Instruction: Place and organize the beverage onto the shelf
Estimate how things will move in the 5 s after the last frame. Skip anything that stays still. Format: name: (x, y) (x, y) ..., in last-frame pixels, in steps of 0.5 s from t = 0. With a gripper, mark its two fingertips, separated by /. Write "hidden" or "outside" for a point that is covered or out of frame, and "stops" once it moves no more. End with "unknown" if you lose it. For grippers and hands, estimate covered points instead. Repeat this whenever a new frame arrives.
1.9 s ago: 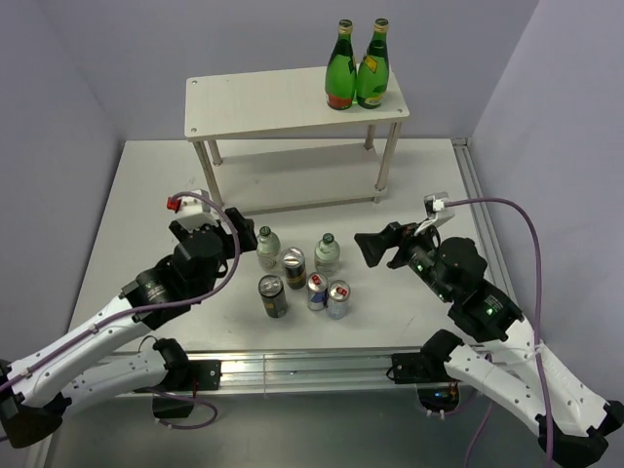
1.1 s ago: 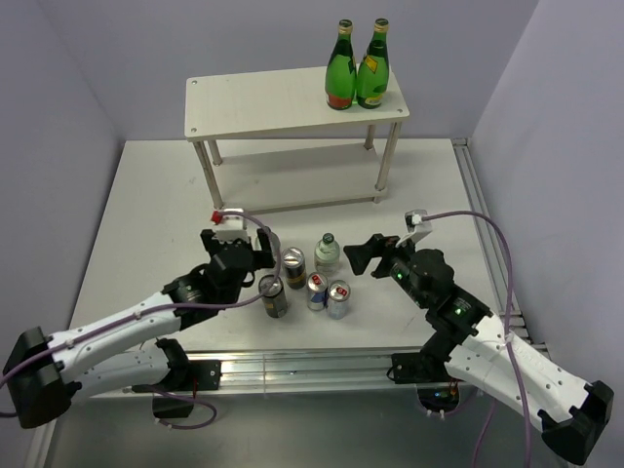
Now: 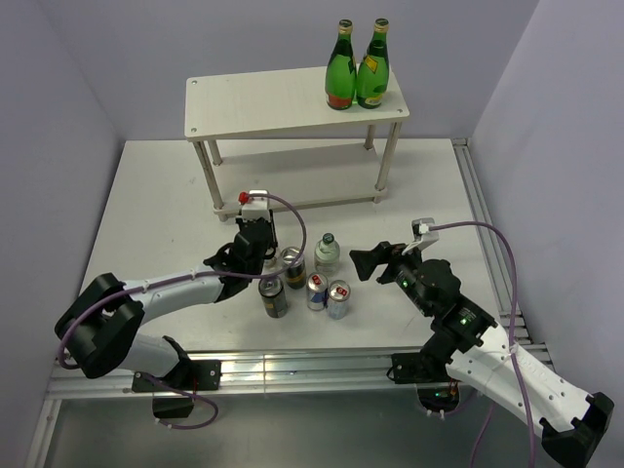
clear glass bottle: (268, 250) (268, 248) (266, 224) (253, 196) hidden hidden hidden hidden hidden (246, 174) (246, 174)
robot's left gripper: (261, 219)/(270, 219) (259, 217)/(269, 218) (259, 200)/(269, 200) (245, 168)/(255, 168) (239, 151)/(249, 149) (238, 144)/(247, 142) (233, 156)/(242, 154) (221, 156)/(249, 148) (216, 161)/(249, 151) (268, 174)/(305, 181) (313, 234)/(342, 253)
robot's right gripper: (351, 250)/(378, 247) (351, 250)/(378, 247) (352, 250)/(378, 247) (350, 252)/(376, 248) (348, 254)/(374, 250) (347, 254)/(373, 249) (348, 253)/(374, 248) (348, 253)/(373, 249) (348, 253)/(373, 249) (352, 251)/(379, 248) (375, 238)/(404, 243)

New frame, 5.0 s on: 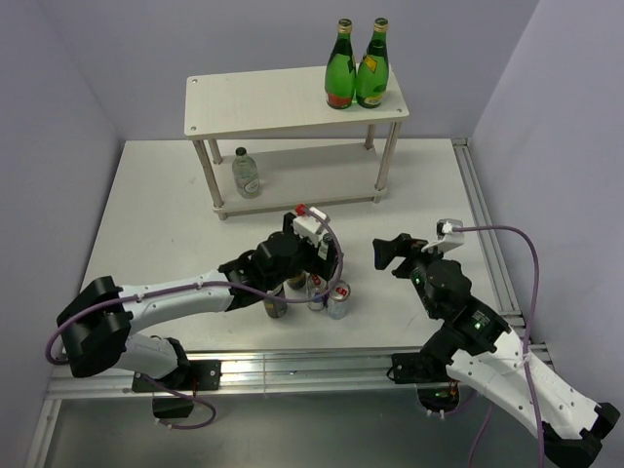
clear glass bottle: (327, 254) (327, 254) (327, 254) (327, 254) (321, 241) hidden hidden hidden hidden hidden hidden
robot's left gripper: (313, 234)/(342, 253) (315, 234)/(345, 250) (324, 234)/(341, 241) (329, 232)/(338, 236) (321, 223)/(330, 227) (290, 185)/(300, 186) (273, 171)/(283, 171) (269, 154)/(280, 154) (265, 154)/(275, 154) (255, 149)/(282, 148) (250, 146)/(286, 145)

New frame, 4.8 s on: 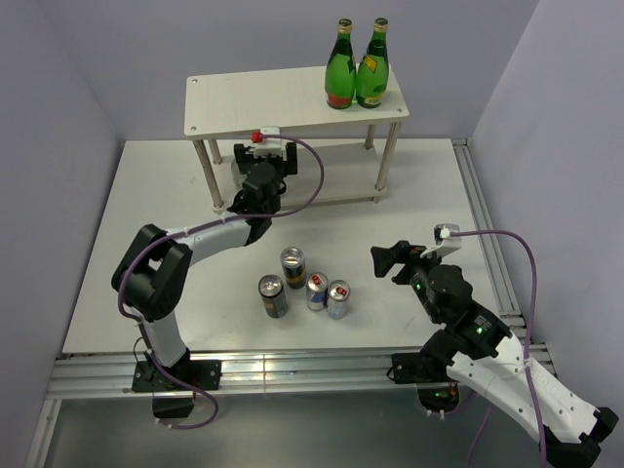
black and yellow can: (273, 296) (273, 296) (273, 296) (273, 296) (273, 296) hidden hidden hidden (219, 78) (221, 80) (223, 82)
robot's left gripper: (251, 147)/(285, 145) (254, 163)/(294, 163) (250, 266)/(286, 271) (254, 302)/(290, 305) (251, 296)/(287, 296) (255, 286)/(284, 286) (260, 274)/(284, 274) (220, 174)/(248, 172) (206, 74)/(234, 72) (216, 78)/(242, 79) (209, 77)/(243, 77)

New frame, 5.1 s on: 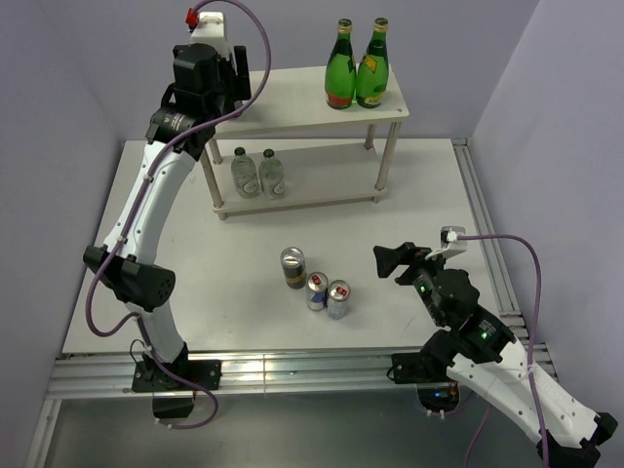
black and yellow can: (293, 268) (293, 268) (293, 268) (293, 268) (293, 268) hidden hidden hidden (261, 86) stops
robot's left gripper: (205, 75)/(242, 74) (204, 104)/(248, 104) (235, 228)/(272, 233) (259, 261)/(291, 265) (271, 263)/(302, 267) (285, 259)/(304, 261) (287, 218)/(309, 222) (262, 79)/(290, 79) (259, 90)/(284, 92) (253, 84)/(278, 84) (251, 82)/(275, 81)

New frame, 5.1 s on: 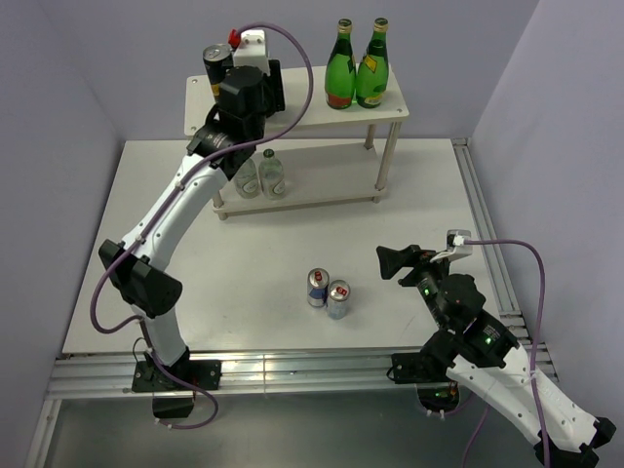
robot's left gripper: (249, 83)/(274, 82) (240, 94)/(279, 93) (242, 114)/(283, 114) (270, 234)/(308, 243) (288, 290)/(322, 304) (293, 292)/(326, 304) (297, 275)/(328, 283) (306, 258)/(325, 262) (310, 181)/(329, 183) (311, 169)/(329, 171) (309, 167)/(336, 169)

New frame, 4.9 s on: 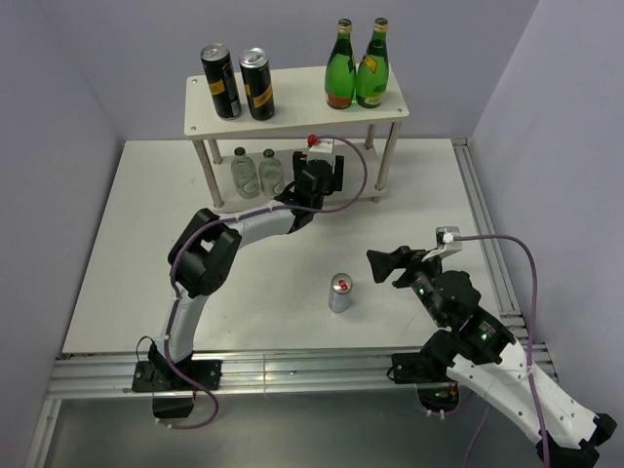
blue and silver can: (340, 292) (340, 292) (340, 292) (340, 292) hidden hidden hidden hidden hidden hidden (346, 175)
robot's left gripper: (309, 167)/(335, 169) (309, 172)/(341, 176) (309, 240)/(343, 252) (313, 302)/(339, 324) (332, 287)/(360, 301) (352, 232)/(370, 237) (340, 160)/(359, 161) (340, 172)/(358, 175) (337, 167)/(361, 171) (334, 167)/(364, 171) (324, 194)/(357, 199)

